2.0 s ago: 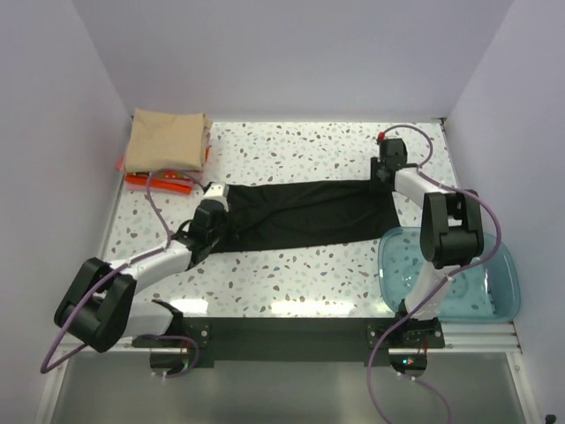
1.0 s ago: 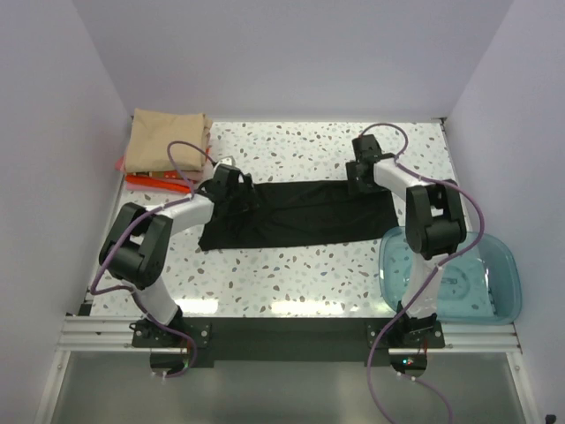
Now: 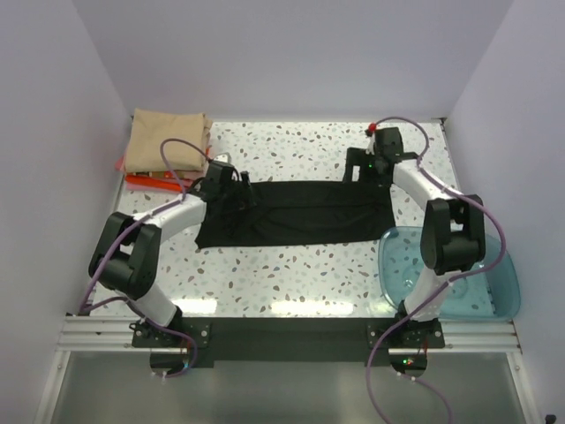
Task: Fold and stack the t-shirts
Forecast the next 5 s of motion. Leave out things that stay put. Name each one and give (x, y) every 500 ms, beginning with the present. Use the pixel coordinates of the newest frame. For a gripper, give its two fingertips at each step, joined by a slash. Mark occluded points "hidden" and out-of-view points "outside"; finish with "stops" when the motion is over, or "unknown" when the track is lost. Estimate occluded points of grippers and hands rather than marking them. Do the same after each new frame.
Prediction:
robot's left gripper: (227, 207)/(253, 201) (239, 220)/(265, 217) (244, 232)/(269, 236) (243, 216)/(270, 220) (244, 216)/(271, 217) (251, 223)/(278, 226) (267, 228)/(290, 237) (266, 231)/(289, 244) (228, 216)/(256, 212) (238, 200)/(263, 193) (260, 145)/(282, 138)
robot's right gripper: (343, 182)/(370, 184) (335, 189)/(360, 193) (335, 189)/(360, 193) (339, 189)/(364, 192) (339, 191)/(364, 195) (339, 192)/(364, 196) (340, 192)/(365, 197) (341, 193)/(366, 197) (337, 190)/(362, 192) (333, 196)/(357, 199) (305, 233)/(330, 238)

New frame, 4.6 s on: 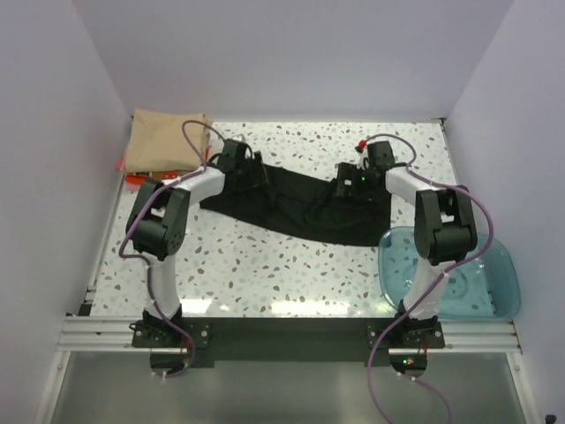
black t-shirt: (302, 205) (294, 201) (293, 198) (298, 201) (298, 201) (298, 201) (298, 201) (298, 201) (298, 194) (298, 182) (298, 172)
robot's left gripper: (242, 190)/(267, 183) (263, 144)/(284, 135) (285, 138)/(300, 132) (301, 135)/(318, 130) (266, 175)/(291, 174) (247, 267)/(272, 264) (256, 271)/(266, 270) (264, 272)/(264, 272) (270, 255)/(270, 255) (273, 205)/(273, 205) (272, 178)/(272, 178)
robot's right gripper: (331, 198)/(355, 201) (299, 246)/(324, 250) (288, 263)/(314, 263) (300, 255)/(329, 254) (312, 267)/(341, 264) (314, 275)/(341, 272) (320, 278)/(336, 277) (325, 281)/(328, 280) (327, 262)/(328, 262) (325, 207)/(325, 207) (322, 181)/(322, 181)

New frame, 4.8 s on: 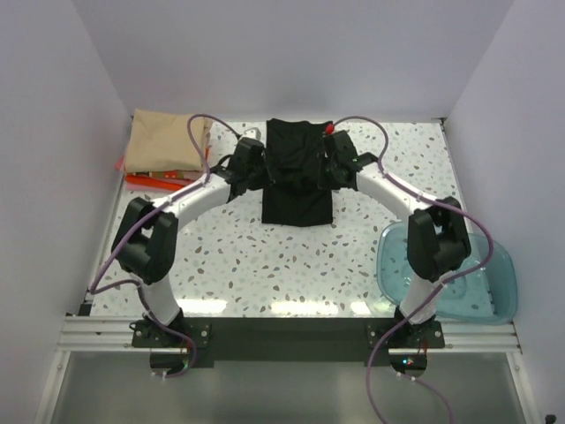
black t-shirt: (298, 173) (298, 171) (298, 170) (298, 170) (298, 170) (298, 170) (297, 207) (295, 197) (293, 187) (294, 183) (294, 183)
robot's left gripper: (272, 180)/(272, 180) (272, 177)/(273, 177) (253, 186)/(278, 179) (253, 219)/(276, 213) (264, 217)/(274, 214) (271, 212)/(271, 212) (266, 251)/(267, 251) (264, 215)/(264, 215) (261, 173)/(261, 173) (266, 159)/(267, 159) (252, 163)/(278, 159)
robot's right gripper: (321, 186)/(322, 186) (322, 179)/(323, 179) (314, 182)/(341, 184) (321, 215)/(344, 218) (323, 220)/(335, 221) (326, 218)/(326, 218) (336, 252)/(337, 252) (332, 215)/(332, 215) (329, 178)/(329, 178) (327, 168)/(328, 169) (321, 160)/(343, 168)

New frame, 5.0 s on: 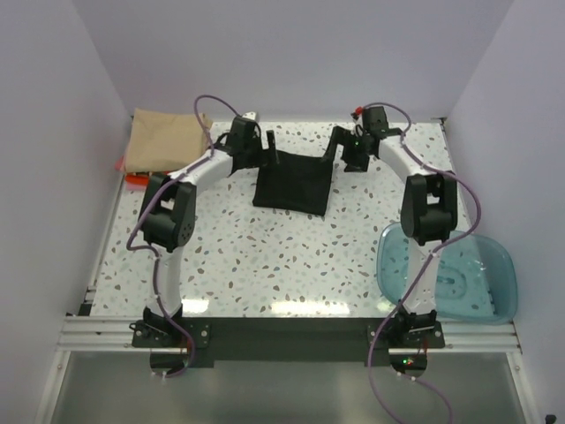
black t-shirt: (294, 183) (294, 183) (293, 183) (281, 182) (236, 170) (208, 149) (190, 136) (178, 132) (174, 136) stops
robot's left gripper: (252, 164)/(278, 160) (254, 171)/(278, 171) (261, 175)/(276, 177) (259, 178)/(260, 178) (220, 144)/(221, 144) (205, 110)/(206, 110) (185, 98)/(185, 99) (148, 108)/(148, 109) (139, 122)/(146, 124) (106, 107)/(140, 100) (164, 201)/(195, 188)
robot's right gripper: (322, 162)/(344, 170) (330, 192)/(353, 198) (337, 197)/(361, 202) (343, 196)/(370, 200) (350, 192)/(378, 196) (350, 192)/(378, 196) (350, 192)/(378, 196) (349, 195)/(377, 199) (350, 199)/(378, 203) (351, 198)/(380, 202) (358, 209)/(387, 213)

